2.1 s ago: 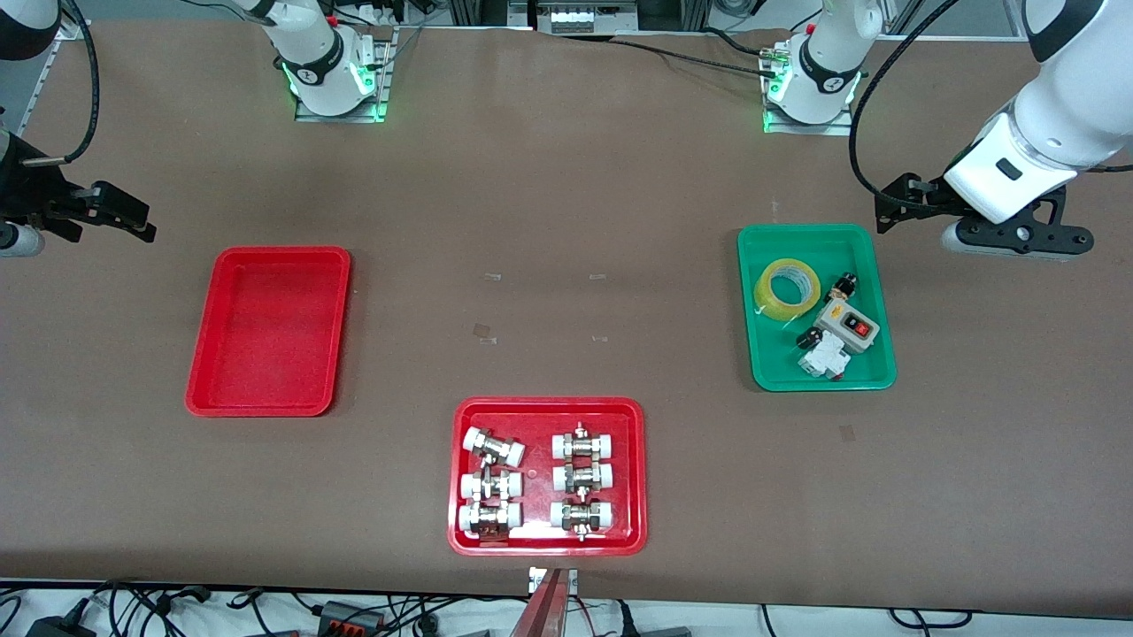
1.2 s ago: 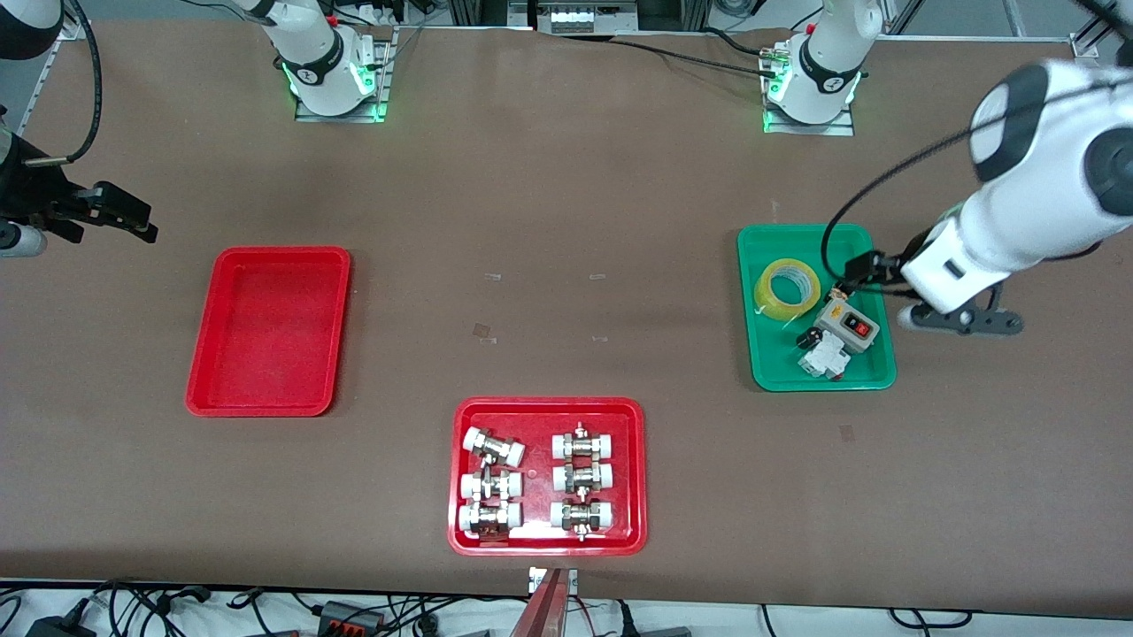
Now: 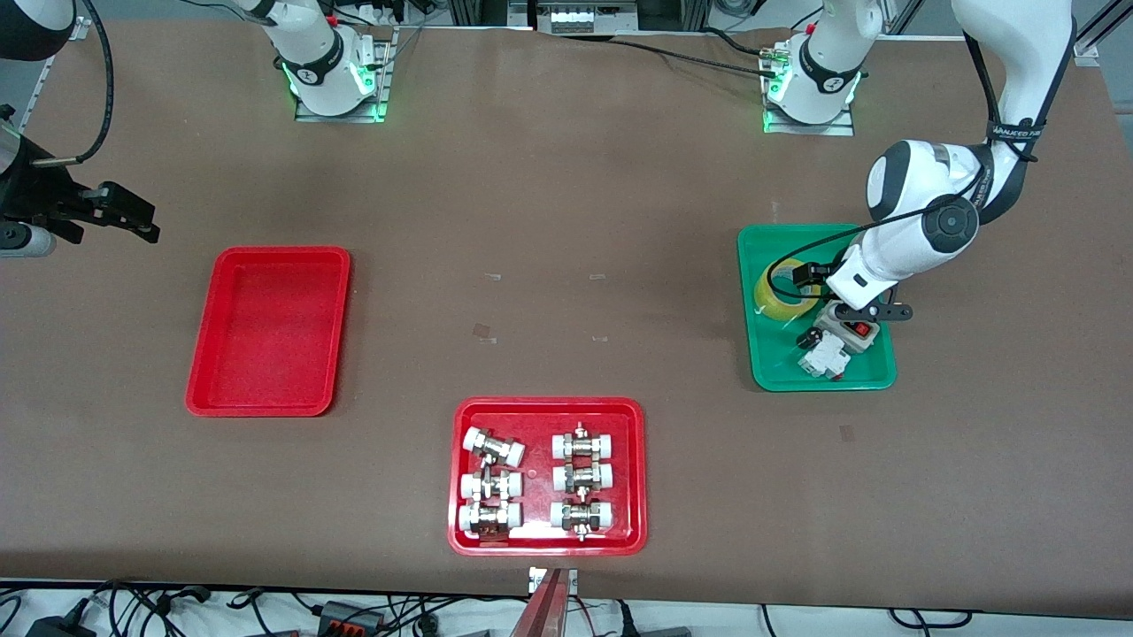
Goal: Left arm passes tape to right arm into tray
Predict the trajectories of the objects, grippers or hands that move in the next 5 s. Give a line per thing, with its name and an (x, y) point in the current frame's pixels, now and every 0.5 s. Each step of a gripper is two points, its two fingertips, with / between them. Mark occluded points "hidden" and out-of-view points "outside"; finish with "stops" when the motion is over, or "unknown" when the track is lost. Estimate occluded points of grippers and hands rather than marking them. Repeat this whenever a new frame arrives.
yellow tape roll: (788, 288) (788, 288) (787, 288) (789, 289) (793, 284) (776, 259) (676, 253) (591, 269) (541, 286) (502, 279) (477, 273)
robot's left gripper: (799, 285)/(845, 285) (791, 287)/(835, 285) (794, 288)/(820, 286) (802, 288)/(812, 287) (817, 286)/(827, 285) (808, 258)/(821, 258) (671, 246)/(684, 246) (609, 270)/(621, 269) (565, 283)/(575, 280) (509, 264)/(520, 261) (491, 269)/(502, 266)
robot's right gripper: (83, 237)/(153, 237) (84, 237)/(154, 237) (87, 235)/(157, 235) (88, 234)/(157, 233) (97, 234)/(166, 233) (118, 237)/(184, 234) (228, 257)/(279, 249) (242, 254)/(289, 244) (308, 253)/(347, 238) (381, 276)/(412, 253) (407, 283)/(434, 260)

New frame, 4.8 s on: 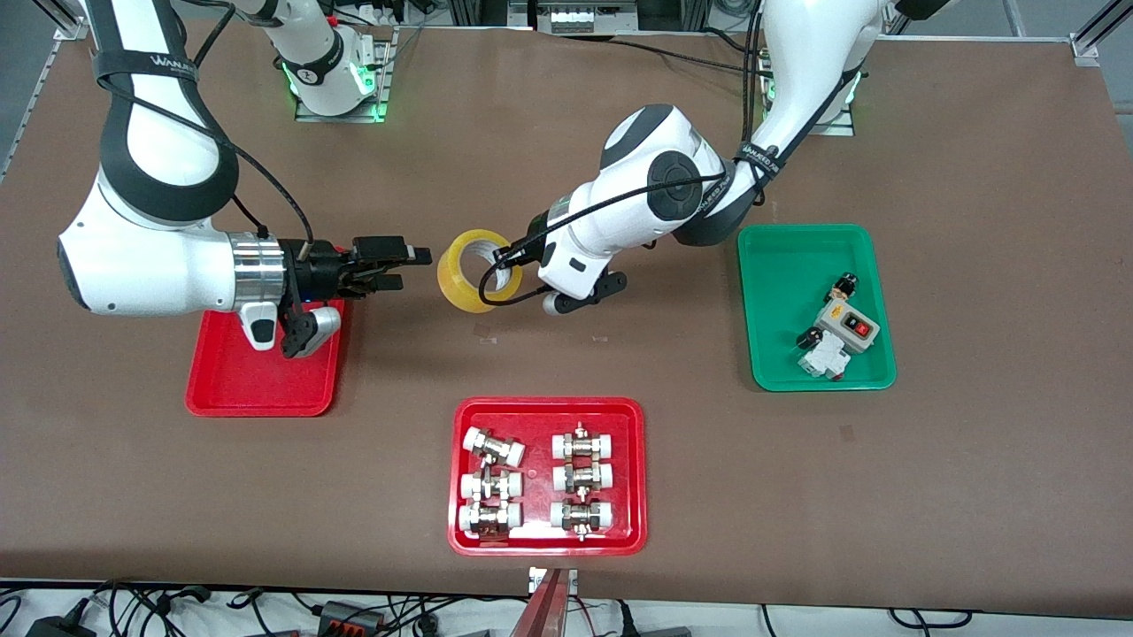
yellow tape roll: (480, 271) (473, 278) (467, 281) (465, 283) (464, 283) (464, 283) (464, 283) (464, 283) (458, 286) (421, 304) (383, 322)
robot's left gripper: (496, 263)/(507, 259) (490, 271)/(500, 267) (485, 272)/(495, 268) (481, 274)/(491, 270) (480, 274)/(491, 271) (480, 274)/(490, 270) (480, 274)/(490, 270) (475, 278)/(497, 269) (480, 290)/(526, 271) (558, 278)/(611, 268) (736, 261)/(791, 253)
robot's right gripper: (402, 281)/(429, 257) (417, 285)/(444, 265) (429, 286)/(454, 268) (432, 285)/(456, 268) (422, 281)/(443, 265) (433, 276)/(446, 266) (433, 276)/(446, 266) (433, 277)/(446, 266) (433, 277)/(446, 266) (433, 282)/(445, 272) (360, 312)/(371, 307)

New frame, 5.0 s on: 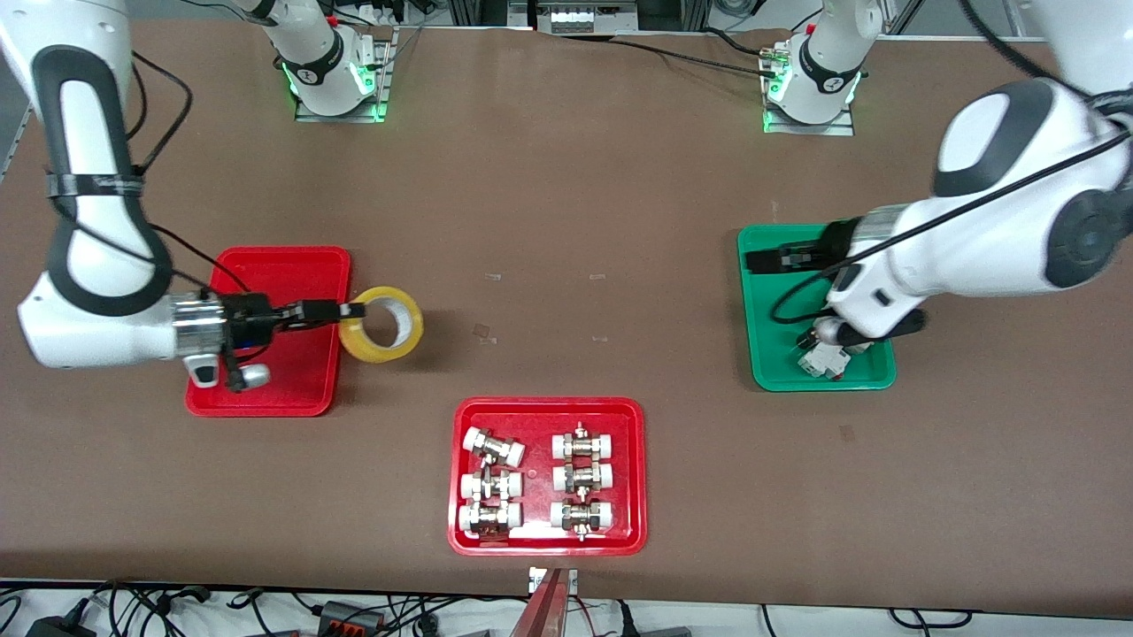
yellow tape roll: (381, 324) (295, 339) (276, 335) (274, 333) (270, 336) (267, 341) stops
robot's left gripper: (750, 261)/(806, 252) (860, 251)/(929, 245) (902, 264)/(970, 259) (925, 270)/(994, 269) (917, 266)/(989, 264) (918, 243)/(991, 244) stops
robot's right gripper: (351, 314)/(362, 310) (261, 328)/(268, 327) (256, 324)/(260, 322) (250, 323)/(257, 319) (239, 328)/(257, 320) (225, 345)/(257, 329) (193, 351)/(234, 330) (152, 317)/(208, 309) (69, 297)/(138, 293) (43, 313)/(115, 315) (42, 306)/(116, 308)

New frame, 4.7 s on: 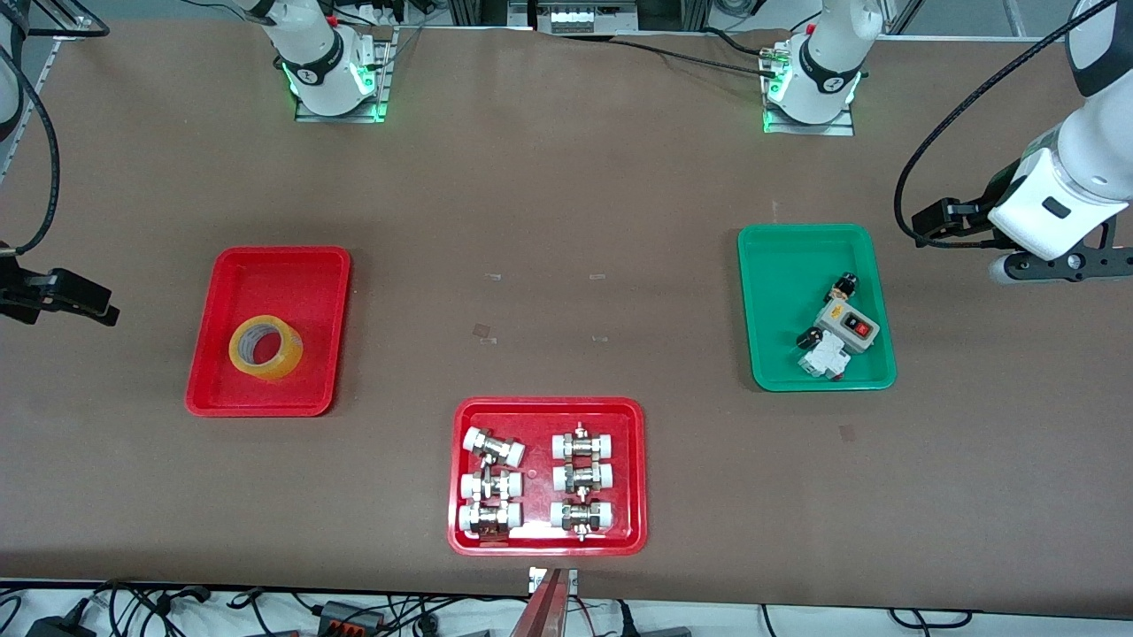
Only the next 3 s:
robot's right gripper: (39, 316)/(112, 318) (50, 293)/(123, 295) (86, 258)/(153, 260) (87, 257)/(154, 258) (86, 253)/(154, 254) (86, 248)/(153, 249) (84, 234)/(152, 235)

